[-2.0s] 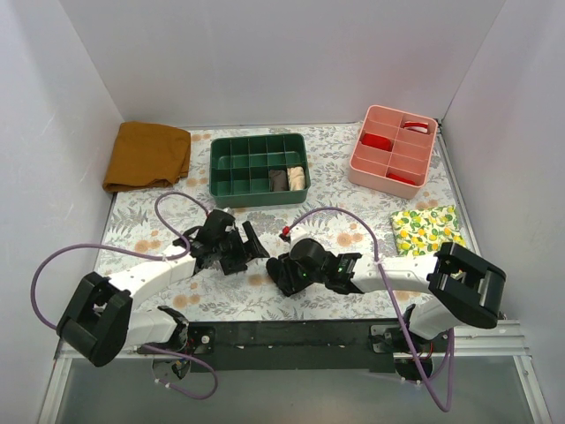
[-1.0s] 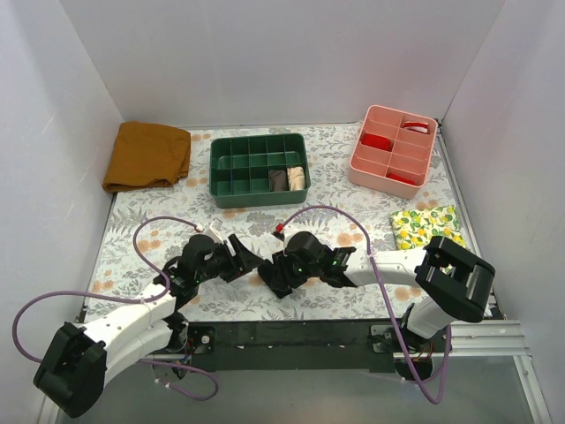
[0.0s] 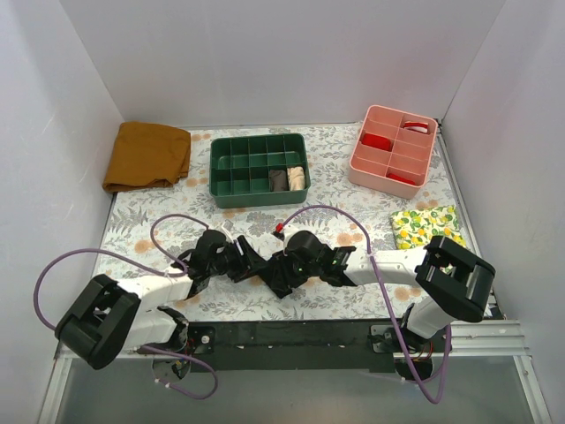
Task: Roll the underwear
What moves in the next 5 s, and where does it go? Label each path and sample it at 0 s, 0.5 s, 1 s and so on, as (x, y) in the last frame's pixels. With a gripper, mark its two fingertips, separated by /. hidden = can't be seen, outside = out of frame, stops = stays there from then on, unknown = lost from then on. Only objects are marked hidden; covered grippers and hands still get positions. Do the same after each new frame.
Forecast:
black underwear: (274, 277) (279, 279) (281, 279) (281, 279) (281, 278) (281, 278) (272, 278) (283, 282) (297, 278) (301, 271) (299, 270)
robot's left gripper: (259, 271)/(269, 264) (268, 269)/(271, 268) (280, 271)/(283, 270) (280, 271)/(283, 270) (280, 271)/(283, 270) (279, 271)/(283, 270) (250, 264)/(266, 256) (233, 258)/(252, 248) (229, 256)/(248, 245) (229, 256)/(248, 245) (261, 265)/(265, 263)
robot's right gripper: (274, 286)/(281, 281) (280, 286)/(290, 280) (293, 286)/(308, 277) (292, 291)/(305, 277) (292, 295)/(304, 281) (293, 296)/(300, 288) (273, 292)/(280, 285) (285, 294)/(293, 288) (300, 285)/(309, 280) (305, 277)/(314, 272) (301, 280)/(310, 275)

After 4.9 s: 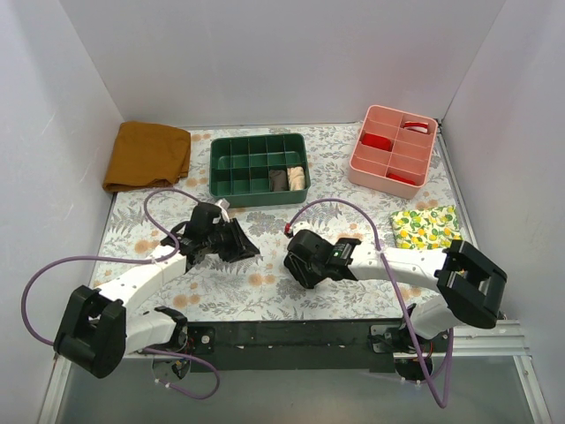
robot's left gripper: (254, 254)/(259, 251) (273, 277)/(276, 275) (279, 278)/(282, 276) (276, 270)/(280, 267) (266, 266)/(283, 258) (272, 262)/(292, 251) (275, 270)/(296, 259) (285, 264)/(291, 261) stops
robot's right gripper: (302, 279)/(311, 274) (298, 280)/(307, 275) (293, 283)/(302, 279) (290, 284)/(299, 281) (291, 285)/(299, 282) (291, 285)/(300, 282) (293, 285)/(301, 281) (292, 287)/(300, 283) (290, 287)/(302, 282) (286, 280)/(308, 266) (286, 287)/(307, 269)

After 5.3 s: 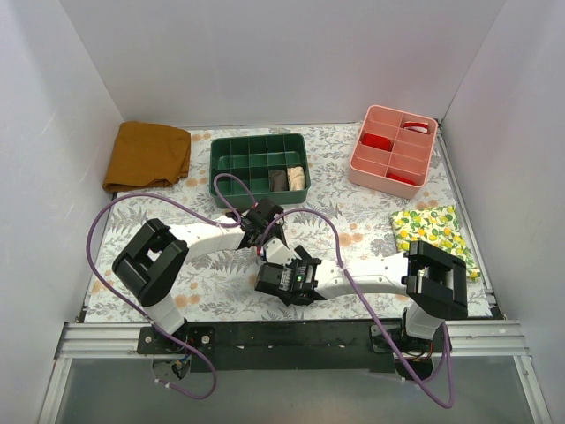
black underwear: (293, 269) (292, 269) (290, 269) (290, 269) (295, 279) (297, 263) (280, 221) (256, 181) (254, 174) (259, 179) (262, 182)
robot's left gripper: (289, 263)/(292, 262) (289, 263)/(292, 262) (289, 263)/(292, 262) (290, 263)/(292, 262) (261, 246)/(282, 234) (244, 236)/(266, 222) (214, 225)/(235, 207) (214, 220)/(237, 201) stops
robot's right gripper: (291, 288)/(311, 270) (291, 293)/(310, 275) (292, 288)/(311, 274) (302, 285)/(309, 280) (304, 287)/(311, 282) (301, 265)/(309, 262) (281, 228)/(290, 225) (254, 179)/(262, 178) (255, 177)/(263, 177) (257, 185)/(265, 186) (262, 186)/(269, 187)

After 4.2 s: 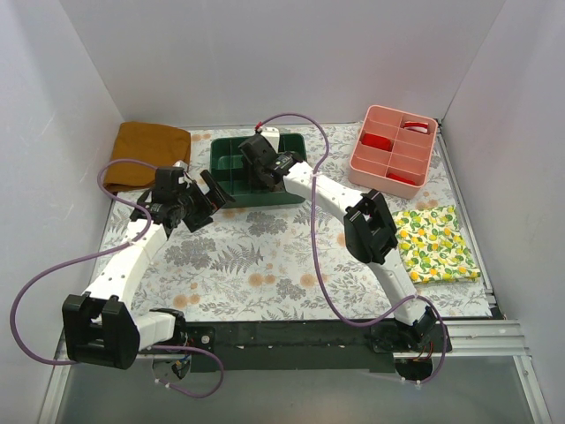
black underwear: (256, 177) (260, 180) (264, 183) (271, 186) (284, 190) (286, 191) (287, 191) (287, 192) (288, 193) (289, 195) (291, 196)
green divided tray: (259, 170) (261, 171) (264, 172) (271, 175) (284, 180) (284, 181) (285, 182) stops
grey rolled cloth: (277, 180) hidden hidden hidden (306, 190) (307, 191) (308, 191) (308, 192) (308, 192) hidden (310, 195)
robot's left gripper: (211, 219)/(234, 200) (210, 221)/(233, 202) (211, 222)/(233, 202) (212, 214)/(234, 195) (224, 199)/(241, 184) (253, 178)/(255, 177) (274, 185)/(276, 184) (268, 185)/(269, 184) (279, 178)/(280, 178) (283, 183)/(284, 182) (286, 185)/(287, 184)
robot's right gripper: (256, 177)/(264, 177) (258, 185)/(265, 186) (264, 188)/(272, 189) (275, 195)/(283, 195) (286, 196)/(294, 197) (285, 197)/(292, 199) (286, 198)/(293, 199) (286, 198)/(293, 199) (286, 199)/(294, 200) stops

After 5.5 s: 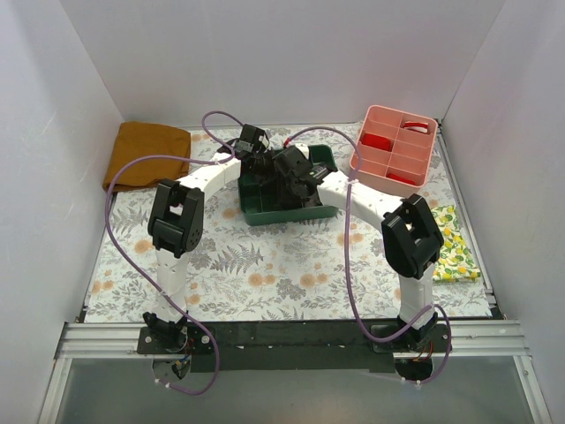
robot's left gripper: (285, 185)/(287, 185) (286, 188)/(287, 187) (288, 188)/(289, 187) (285, 184)/(287, 183) (260, 165)/(261, 164) (251, 169)/(252, 168) (247, 177)/(248, 176) (246, 183)/(247, 182) (245, 186)/(247, 185) stops
robot's right gripper: (282, 197)/(294, 197) (283, 193)/(295, 193) (288, 201)/(297, 201) (289, 203)/(297, 203) (286, 203)/(300, 204) (285, 198)/(305, 198) (294, 191)/(294, 191) (297, 198)/(297, 198) (295, 202)/(295, 202) (293, 211)/(293, 211) (299, 211)/(299, 211)

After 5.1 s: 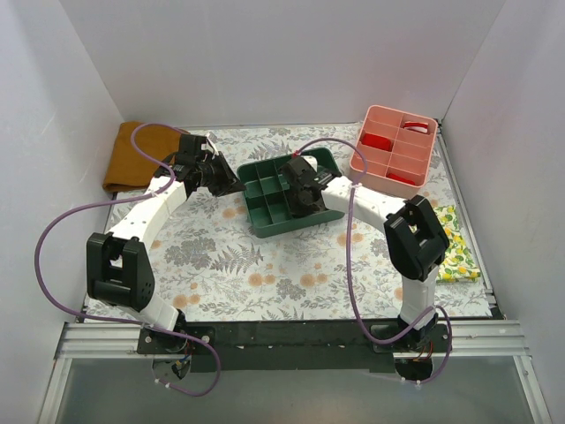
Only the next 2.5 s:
robot's left gripper: (243, 188)/(245, 187) (242, 187)/(244, 187) (242, 188)/(244, 187) (242, 190)/(243, 189) (229, 193)/(251, 179) (219, 193)/(244, 180)
robot's right gripper: (299, 211)/(299, 211) (299, 203)/(299, 203) (292, 202)/(292, 202) (291, 206)/(291, 206) (285, 188)/(307, 185) (330, 198)/(358, 197)

